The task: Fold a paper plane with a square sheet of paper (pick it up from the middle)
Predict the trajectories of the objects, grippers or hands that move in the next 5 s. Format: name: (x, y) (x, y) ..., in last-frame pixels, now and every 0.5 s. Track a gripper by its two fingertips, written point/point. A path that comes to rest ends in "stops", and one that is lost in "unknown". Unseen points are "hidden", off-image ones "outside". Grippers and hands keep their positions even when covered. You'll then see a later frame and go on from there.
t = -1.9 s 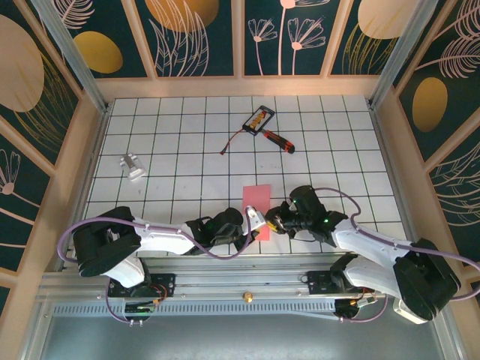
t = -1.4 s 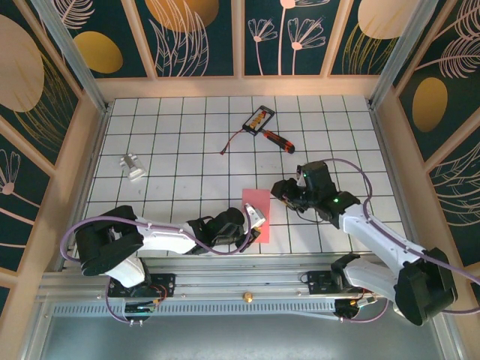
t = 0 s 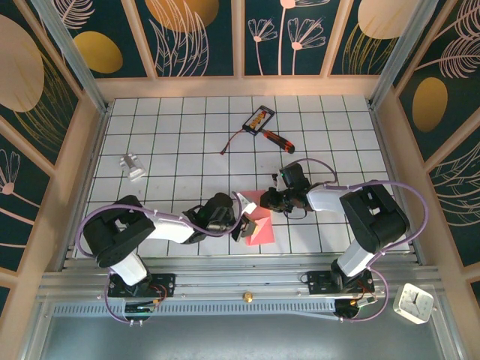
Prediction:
robot's left gripper: (257, 226)/(257, 226) (251, 223)/(251, 223) (249, 223)/(249, 223) stops

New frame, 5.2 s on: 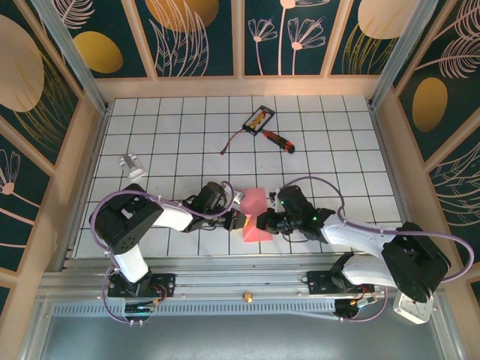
robot's right gripper: (256, 224)/(256, 224) (246, 236)/(247, 236) (244, 235)/(244, 235) (244, 236)/(244, 236) (243, 241)/(244, 241) (244, 234)/(244, 234) (247, 230)/(247, 230) (245, 234)/(245, 234) (241, 241)/(241, 241) (252, 223)/(253, 223) (258, 221)/(258, 221)

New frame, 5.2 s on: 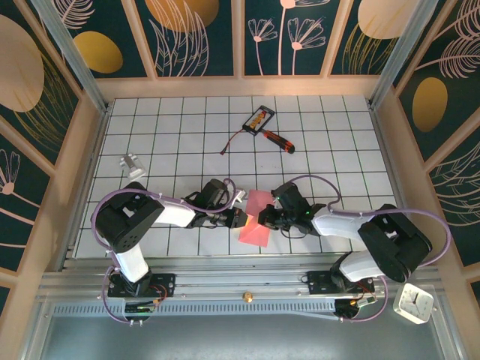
robot's left gripper: (247, 221)/(247, 221) (247, 221)/(247, 221) (236, 214)/(243, 216) (251, 227)/(251, 227) (259, 227)/(259, 227) (258, 231)/(258, 231) (252, 235)/(253, 235) (242, 243)/(242, 243) (253, 232)/(253, 232) (249, 238)/(249, 238) (249, 238)/(249, 238)

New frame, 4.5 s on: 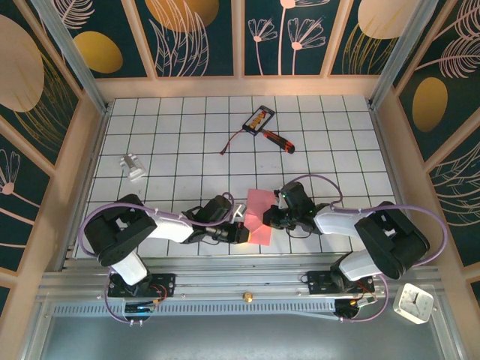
pink folded paper: (259, 217) (259, 218) (259, 218) (258, 217) (258, 216) (260, 214) (265, 209) (265, 208) (258, 212) stops
robot's left gripper: (249, 238)/(249, 238) (249, 238)/(249, 238) (249, 238)/(249, 238) (249, 239)/(250, 239) (249, 239)/(249, 239) (249, 240)/(249, 240) (249, 240)/(249, 240) (252, 233)/(253, 233) (255, 223)/(256, 223) (254, 224)/(254, 224) (253, 215)/(256, 215)
robot's right gripper: (264, 221)/(264, 221) (260, 219)/(261, 220) (254, 232)/(255, 232) (254, 228)/(254, 228) (256, 226)/(256, 227) (261, 222)/(261, 222) (273, 210)/(273, 210) (268, 212)/(269, 212) (264, 216)/(264, 216) (272, 210)/(272, 210) (270, 211)/(273, 211)

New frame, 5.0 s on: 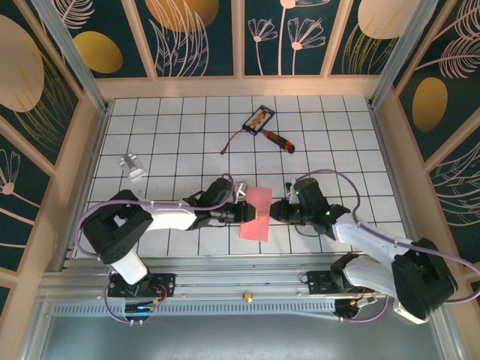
pink folded paper: (256, 214) (256, 214) (256, 214) (256, 214) (252, 214) (247, 214) stops
robot's left gripper: (253, 215)/(256, 214) (251, 213)/(251, 213) (251, 213)/(251, 213) (251, 213)/(251, 213) (251, 213)/(251, 213) (237, 215)/(237, 215) stops
robot's right gripper: (270, 211)/(273, 212) (264, 235)/(272, 238) (264, 235)/(271, 239) (265, 235)/(270, 238) (265, 235)/(270, 238) (260, 215)/(265, 218) (250, 228)/(258, 229) (254, 231)/(262, 232) (249, 230)/(257, 232) (252, 229)/(261, 230) (253, 231)/(262, 233)

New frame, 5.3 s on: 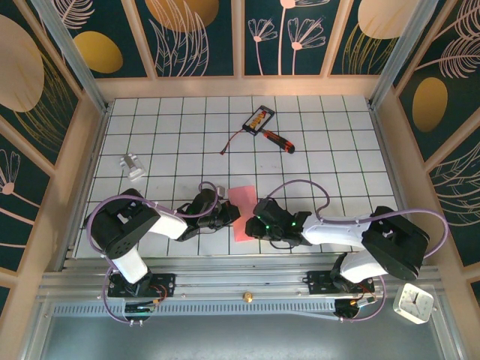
pink folded paper: (245, 214) (245, 214) (245, 213) (244, 212) (244, 210) (244, 208) (244, 210) (245, 211) (250, 200) (252, 195) (248, 200)
robot's left gripper: (240, 214)/(240, 214) (240, 214)/(240, 214) (240, 214)/(240, 214) (240, 214)/(241, 214) (241, 215)/(241, 214) (241, 215)/(241, 214) (241, 215)/(241, 214) (241, 214)/(242, 214) (238, 200)/(246, 201) (214, 185)/(224, 181) (218, 192)/(223, 189)
robot's right gripper: (249, 229)/(257, 230) (254, 230)/(263, 231) (254, 232)/(263, 233) (252, 230)/(261, 232) (247, 221)/(255, 223) (246, 219)/(254, 221) (252, 219)/(258, 221) (259, 221)/(259, 222) (255, 209)/(255, 209) (265, 184)/(266, 184) (251, 219)/(251, 219)

